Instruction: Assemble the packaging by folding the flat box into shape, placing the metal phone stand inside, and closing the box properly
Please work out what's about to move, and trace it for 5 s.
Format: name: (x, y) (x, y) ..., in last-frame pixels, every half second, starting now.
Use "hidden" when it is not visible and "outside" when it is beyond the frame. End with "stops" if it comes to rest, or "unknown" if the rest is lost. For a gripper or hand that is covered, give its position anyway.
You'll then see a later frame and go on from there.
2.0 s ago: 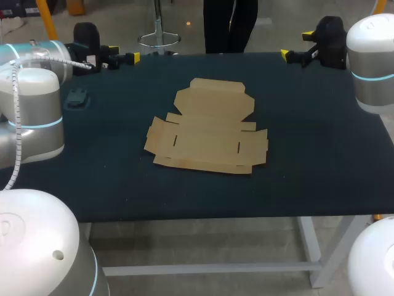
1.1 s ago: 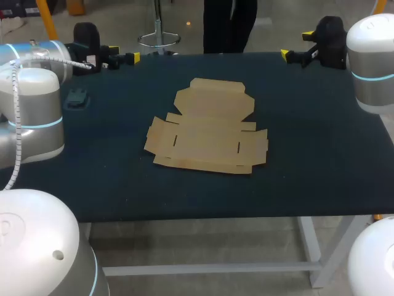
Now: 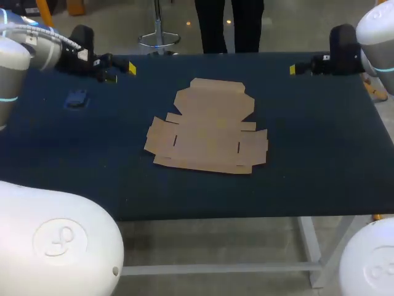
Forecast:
flat brown cardboard box: (209, 130) (209, 130) (209, 130) (209, 130) (209, 130) (209, 130) (208, 130) (206, 130) (198, 133) (195, 138) (196, 142)
robot's left gripper: (121, 73) (120, 80) (120, 81) (125, 98) (136, 113) (144, 123) (150, 130) (150, 130) (140, 133) (136, 143) (136, 148)
robot's right gripper: (306, 70) (310, 77) (310, 78) (308, 98) (308, 111) (308, 119) (308, 122) (308, 122) stops

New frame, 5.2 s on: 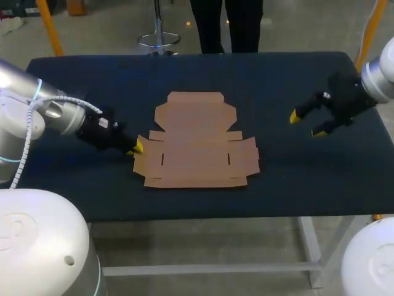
robot's left gripper: (136, 149) (138, 143) (140, 143) (140, 146) (140, 148) (142, 147) (128, 128) (115, 116) (113, 111) (121, 118) (123, 117)
robot's right gripper: (306, 126) (307, 127) (307, 127) (308, 128) (308, 129) (308, 129) (306, 122) (291, 117) (278, 117) (273, 119) (272, 119)

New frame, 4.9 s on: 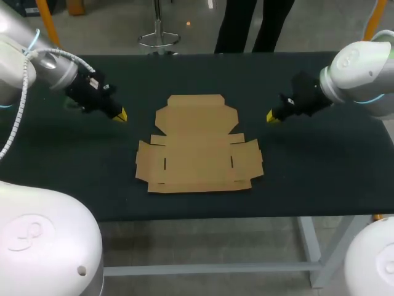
robot's left gripper: (122, 117) (129, 120) (133, 129) (138, 133) (140, 135) (142, 137) (143, 138) (144, 139) (145, 138) (147, 138) (149, 138)
robot's right gripper: (272, 119) (263, 127) (258, 132) (255, 133) (254, 134) (253, 135) (252, 137) (249, 138) (247, 137) stops

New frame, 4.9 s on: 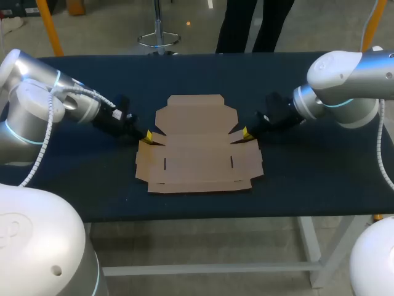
robot's left gripper: (149, 138) (150, 139) (152, 137) (155, 136) (157, 136) (160, 137) (163, 136) (166, 136) (170, 137) (173, 139) (170, 135)
robot's right gripper: (246, 136) (244, 137) (240, 134) (238, 133) (235, 132) (235, 133) (232, 133) (230, 134) (227, 135) (226, 138) (228, 133)

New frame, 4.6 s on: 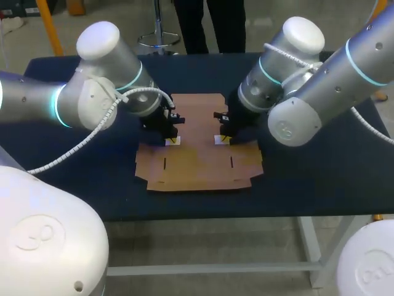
robot's left gripper: (172, 138) (169, 132) (156, 125) (142, 124) (130, 135) (126, 152) (126, 175) (127, 190) (129, 193) (133, 194) (134, 194)
robot's right gripper: (226, 137) (232, 133) (247, 129) (258, 125) (264, 134) (273, 146) (282, 167) (282, 181) (280, 183) (277, 183) (269, 182)

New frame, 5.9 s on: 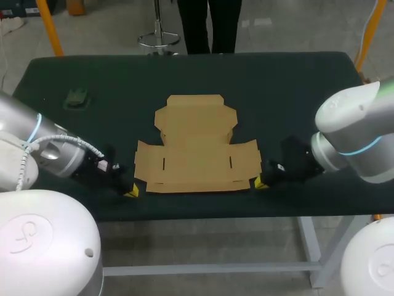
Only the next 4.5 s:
robot's left gripper: (132, 192) (134, 191) (134, 192) (138, 192) (145, 191) (148, 188) (150, 188) (153, 186) (156, 184) (161, 184)
robot's right gripper: (261, 185) (254, 185) (251, 183) (251, 182) (251, 182) (248, 181) (247, 180) (244, 179) (243, 178) (239, 178)

